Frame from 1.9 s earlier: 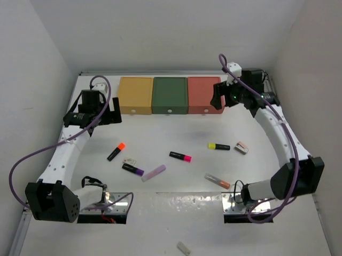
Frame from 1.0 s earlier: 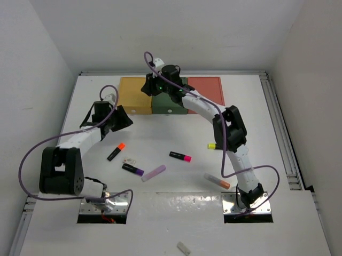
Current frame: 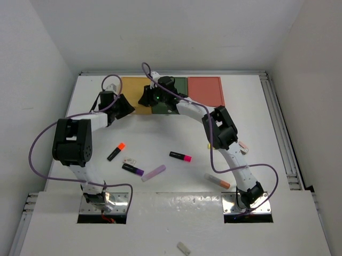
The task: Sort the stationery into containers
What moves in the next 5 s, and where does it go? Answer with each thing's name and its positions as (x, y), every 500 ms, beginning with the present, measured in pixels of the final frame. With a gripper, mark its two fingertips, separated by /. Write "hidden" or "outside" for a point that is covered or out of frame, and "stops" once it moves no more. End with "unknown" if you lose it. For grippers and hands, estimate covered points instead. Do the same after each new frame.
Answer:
yellow drawer box: (135, 95) (135, 95) (135, 94) (135, 94) (135, 95) (135, 95) (135, 97) (135, 100) (135, 105) stops
robot's left gripper: (128, 112)/(134, 109) (130, 112)/(136, 109) (132, 109)/(136, 107) (132, 112)/(137, 109) (133, 110)/(136, 108) (133, 112)/(136, 110) (133, 116)/(136, 114) (132, 120)/(136, 118) (134, 131)/(138, 129) (132, 136)/(143, 132) (127, 111)/(138, 115)
robot's right gripper: (139, 102)/(142, 101) (139, 102)/(141, 101) (139, 104)/(141, 103) (139, 104)/(140, 103) (139, 105)/(140, 105) (137, 106)/(140, 105) (135, 97)/(137, 96) (137, 98)/(139, 97) (138, 102)/(141, 101) (138, 103)/(142, 102) (142, 93)/(150, 90)

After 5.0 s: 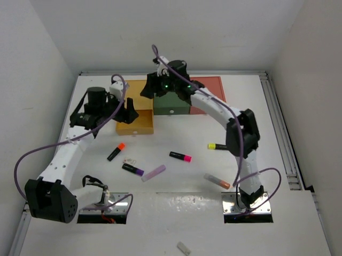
orange-capped black highlighter: (116, 152) (116, 152) (116, 152) (116, 153) (123, 120) (130, 115) (135, 125) (137, 128) (137, 128) (137, 128) hidden
purple-capped black highlighter: (133, 170) (133, 170) (133, 170) (133, 170) (133, 170) (133, 170) (133, 170) (133, 170) (133, 170) (133, 170) (137, 156)
robot's left gripper: (127, 111)/(138, 115) (114, 143)/(121, 152) (113, 146)/(119, 154) (116, 151)/(119, 154) (121, 117)/(123, 121) (132, 119)/(134, 123) (133, 113)/(135, 122) (133, 141)/(132, 152) (138, 165)/(134, 177) (137, 169)/(135, 178) (141, 157)/(140, 163)
robot's right gripper: (142, 93)/(150, 90) (196, 123)/(205, 119) (201, 128)/(211, 124) (204, 127)/(213, 123) (208, 128)/(217, 124) (209, 132)/(218, 129) (209, 133)/(217, 130) (210, 134)/(219, 131) (208, 140)/(216, 136) (207, 140)/(216, 137) (212, 141)/(220, 136)

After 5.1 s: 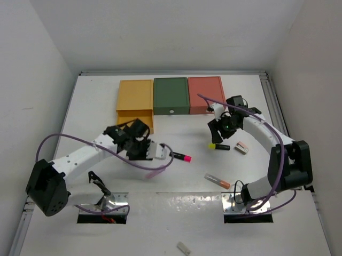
purple-capped black highlighter: (137, 155) (132, 115) (134, 119) (137, 124) stops
yellow-capped black highlighter: (219, 147) (219, 147) (219, 147) (212, 142) (189, 128) (168, 115) (160, 117) (147, 106) (134, 105) (130, 116) (134, 117)
robot's left gripper: (143, 153)/(142, 159) (136, 112)/(137, 117) (136, 113)/(137, 118) (137, 107)/(140, 115) (130, 96)/(142, 108) (151, 102)/(159, 108) (161, 106)/(163, 108) (148, 96)/(150, 97) (133, 108)/(135, 109) (135, 113)/(137, 115) (137, 112)/(142, 119)
robot's right gripper: (213, 142)/(221, 136) (218, 147)/(223, 138) (220, 151)/(223, 142) (221, 151)/(221, 149) (205, 131)/(206, 128) (168, 119)/(169, 118) (159, 121)/(160, 120) (167, 120)/(172, 117) (179, 152)/(186, 144) (181, 154)/(187, 145) (184, 158)/(188, 151)

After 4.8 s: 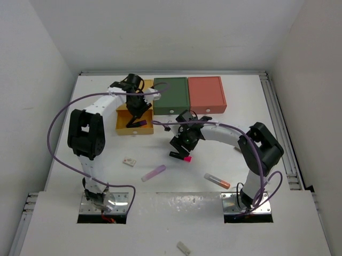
pink-capped black highlighter: (180, 156) (181, 157) (175, 152) (164, 142) (160, 142) (157, 142) (145, 135) (136, 123) (137, 127) hidden hidden
robot's left gripper: (137, 113)/(140, 118) (137, 106)/(143, 114) (130, 105)/(134, 113) (139, 127)/(139, 139) (151, 135)/(148, 146) (155, 136)/(151, 145) (150, 136)/(149, 139) (132, 118)/(133, 120) (129, 110)/(133, 119) (130, 130)/(130, 130) (130, 142)/(130, 142)
robot's right gripper: (182, 156)/(188, 147) (185, 161)/(188, 155) (185, 160)/(187, 157) (169, 145)/(171, 143) (165, 148)/(167, 147) (161, 148)/(163, 147) (162, 141)/(166, 138) (176, 126)/(181, 125) (171, 93)/(176, 92) (149, 92)/(150, 91) (140, 98)/(141, 98)

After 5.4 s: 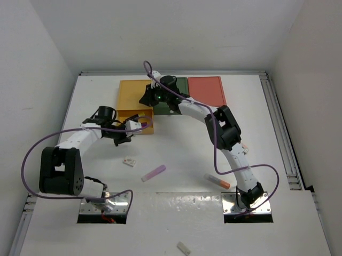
yellow drawer box: (135, 107) (135, 107) (135, 104) (135, 102) (135, 102) (135, 102) (135, 102) (135, 103) (135, 103) (135, 101) (135, 99)
robot's left gripper: (132, 141)/(132, 141) (135, 138)/(135, 138) (135, 132)/(135, 132) (135, 127)/(135, 127) (133, 125)/(133, 125) (132, 124)/(133, 126) (131, 125)/(132, 127) (131, 132)/(132, 134) (131, 133)/(131, 135) (132, 124)/(133, 126) (133, 118)/(133, 119)
robot's right gripper: (140, 101)/(140, 101) (141, 103)/(141, 103) (141, 105)/(142, 105) (143, 109)/(143, 109) (145, 95)/(145, 95) (141, 96)/(142, 96) (144, 101)/(144, 101) (143, 104)/(144, 103) (143, 105)/(143, 105) stops

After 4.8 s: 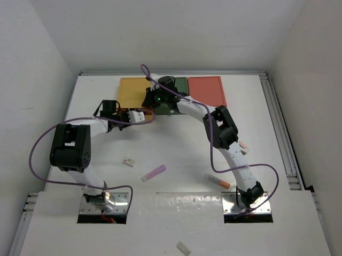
robot's left gripper: (132, 120)/(133, 121) (133, 116)/(133, 117) (133, 114)/(134, 118) (133, 107)/(134, 116) (150, 115)/(150, 124) (164, 112)/(162, 117) (169, 115)/(166, 121) (163, 105)/(168, 109) (164, 120)/(170, 119) (167, 115)/(174, 113) (165, 111)/(172, 110)
robot's right gripper: (143, 106)/(143, 106) (142, 106)/(143, 106) (142, 107)/(143, 106) (144, 106)/(147, 105) (165, 88)/(166, 88) (171, 95)/(172, 95) (172, 97)/(172, 97) (172, 100)/(173, 100) stops

